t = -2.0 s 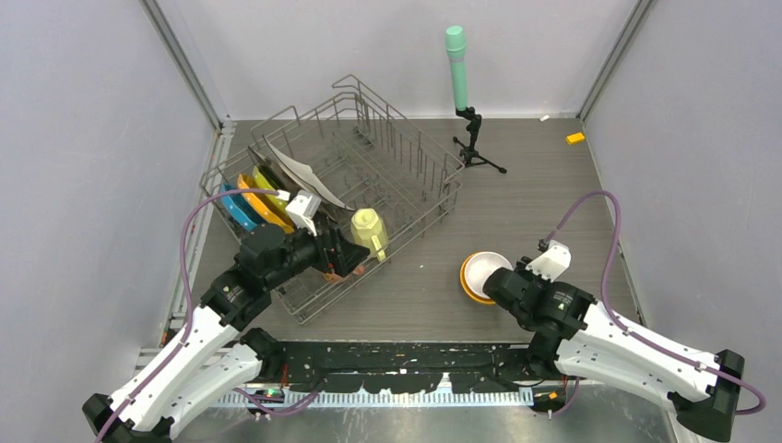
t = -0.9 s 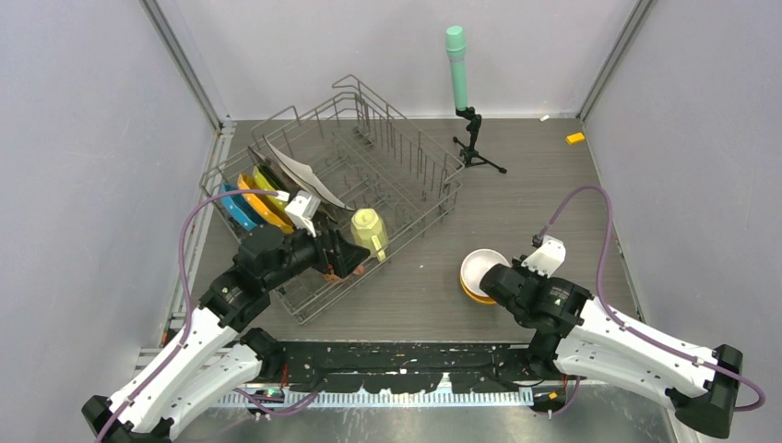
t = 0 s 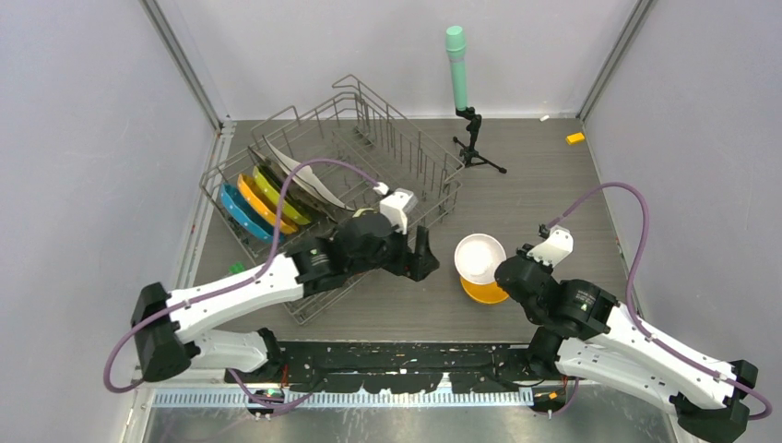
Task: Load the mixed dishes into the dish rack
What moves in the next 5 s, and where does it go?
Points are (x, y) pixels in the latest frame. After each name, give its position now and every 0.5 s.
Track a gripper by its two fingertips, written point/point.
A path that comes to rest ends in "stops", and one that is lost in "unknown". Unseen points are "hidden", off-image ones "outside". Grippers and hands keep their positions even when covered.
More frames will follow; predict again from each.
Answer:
white bowl: (479, 258) (479, 261) (474, 264) (472, 263) (467, 262) (442, 252) (416, 241) (407, 242) (403, 246) (402, 246) (408, 243)
robot's left gripper: (411, 251)/(437, 262) (439, 257)/(464, 266) (447, 255)/(461, 260) (451, 255)/(454, 256) (451, 250)/(454, 251) (436, 232)/(438, 233) (404, 225)/(406, 225) (398, 231)/(400, 232) (398, 232)/(399, 233) (397, 231)/(398, 232) (391, 228)/(398, 232)
robot's right gripper: (505, 265)/(505, 265) (504, 267)/(504, 267) (499, 270)/(500, 270) (496, 269)/(497, 269) (475, 258)/(493, 265) (444, 253)/(465, 256) (421, 248)/(438, 246) (401, 256)/(415, 251) stops

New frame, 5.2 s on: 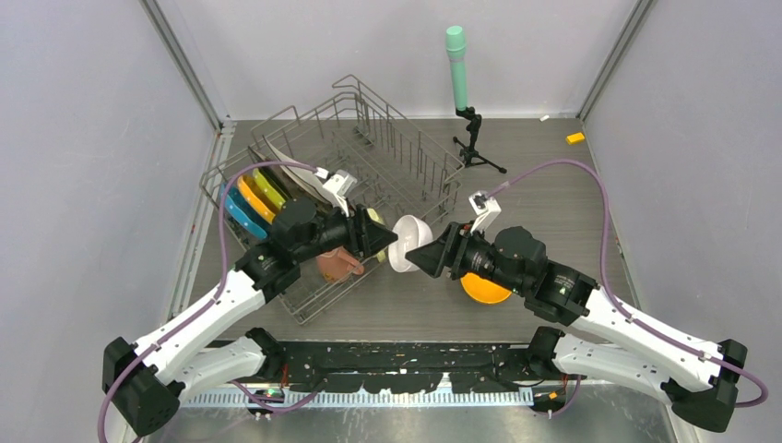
white bowl: (411, 242) (412, 215) hidden hidden hidden hidden hidden hidden hidden hidden hidden
robot's left gripper: (385, 227)/(396, 234) (335, 213)/(364, 222) (296, 202)/(336, 208) (286, 202)/(328, 207) (276, 202)/(318, 205) (277, 201)/(319, 204) (278, 202)/(320, 205) (283, 199)/(324, 202) stops
robot's right gripper: (408, 254)/(425, 251) (406, 225)/(429, 221) (389, 181)/(416, 177) (367, 164)/(391, 155) (360, 164)/(380, 150) (360, 158)/(378, 143) (359, 154)/(376, 140) (358, 154)/(377, 138) (356, 154)/(376, 139) (344, 153)/(365, 138) (345, 152)/(365, 138)

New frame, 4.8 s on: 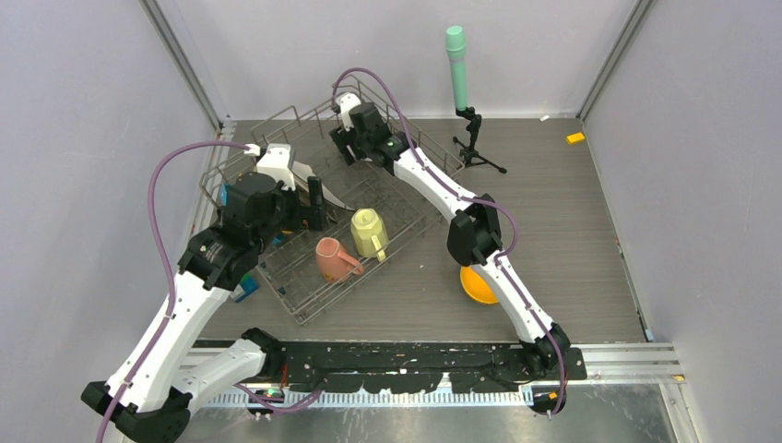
robot's left gripper: (286, 200)/(326, 203) (286, 200)/(327, 203) (288, 201)/(328, 204) (291, 202)/(331, 204) (302, 201)/(340, 205) (357, 229)/(389, 245) (404, 270)/(436, 294) (432, 269)/(465, 290) (440, 263)/(472, 281) (443, 261)/(470, 273) (444, 263)/(467, 274)
robot's right gripper: (344, 153)/(365, 138) (349, 149)/(367, 138) (346, 147)/(366, 137) (349, 118)/(374, 110) (415, 153)/(442, 150) (486, 221)/(509, 231) (505, 258)/(525, 269) (501, 273)/(516, 283) (504, 276)/(518, 284) (508, 280)/(520, 287) (505, 281)/(514, 287)

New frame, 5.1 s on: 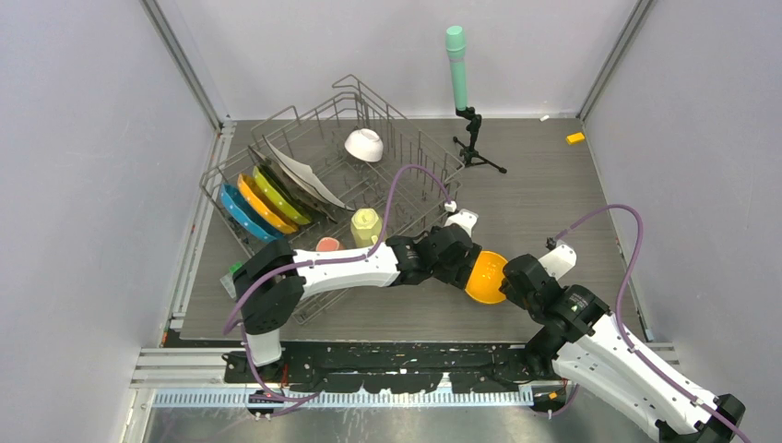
robot's left gripper: (444, 263)/(467, 274) (446, 265)/(467, 275) (447, 266)/(467, 276) (447, 266)/(467, 277) (449, 267)/(469, 278) (449, 267)/(470, 278) (449, 266)/(470, 277) (449, 267)/(470, 278) (452, 266)/(472, 276) (457, 268)/(471, 275) (461, 268)/(466, 270)

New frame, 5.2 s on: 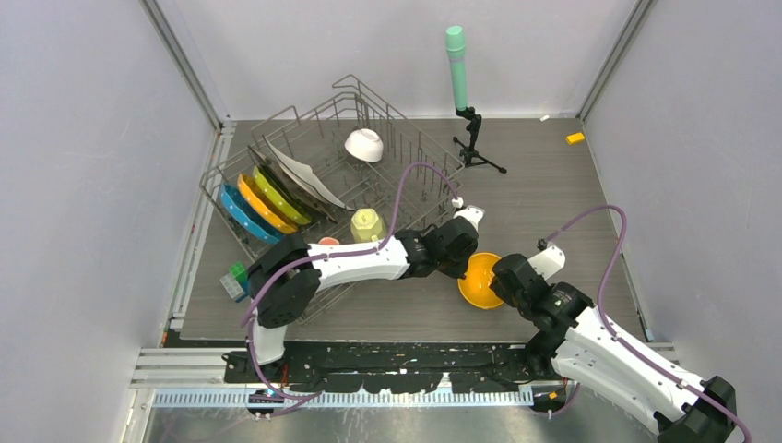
orange bowl: (484, 280) (485, 278) (481, 273) (466, 254) (447, 241) (442, 242) (442, 242) (441, 243) (439, 243) (435, 228) (414, 186)
robot's left gripper: (464, 267)/(465, 268) (464, 265)/(466, 265) (462, 259)/(464, 259) (452, 240)/(453, 241) (429, 230)/(430, 230) (424, 229)/(424, 229) (425, 228)/(425, 229) (424, 229)/(424, 229) (415, 223)/(422, 226) (380, 211)/(396, 215) (313, 210)/(345, 211)
robot's right gripper: (495, 280)/(503, 285) (494, 273)/(506, 282) (502, 263)/(517, 274) (493, 254)/(510, 261) (458, 256)/(470, 255) (448, 256)/(457, 254) (447, 257)/(455, 254) (446, 257)/(454, 254) (443, 256)/(454, 256) (440, 241)/(456, 238) (409, 195)/(432, 190)

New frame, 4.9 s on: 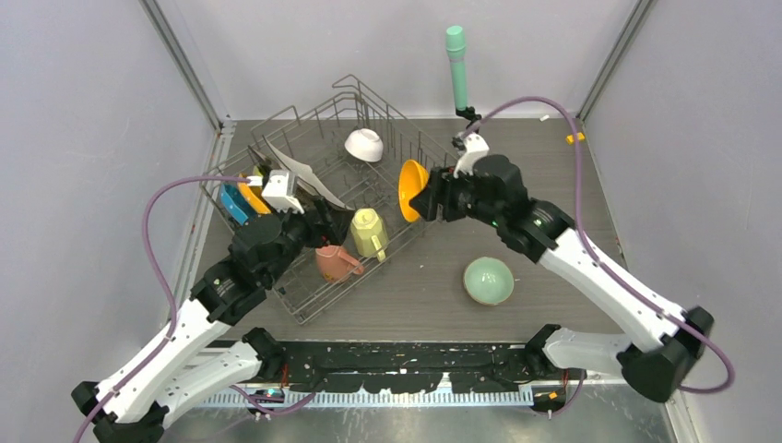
orange bowl: (415, 191) (408, 173) (395, 173) hidden hidden hidden hidden hidden (391, 173) stops
robot's left gripper: (321, 209)/(351, 210) (297, 217)/(334, 218) (289, 223)/(328, 223) (288, 224)/(327, 225) (287, 225)/(326, 226) (288, 225)/(326, 226) (289, 225)/(327, 226) (290, 225)/(329, 227) (294, 226)/(332, 228) (297, 227)/(335, 229) (309, 229)/(346, 232)
robot's right gripper: (413, 202)/(435, 197) (395, 176)/(418, 167) (389, 179)/(407, 165) (390, 179)/(406, 163) (386, 178)/(404, 160) (385, 181)/(404, 163) (381, 180)/(402, 163) (379, 181)/(401, 167) (383, 179)/(404, 166) (384, 177)/(406, 166) (405, 183)/(432, 172)

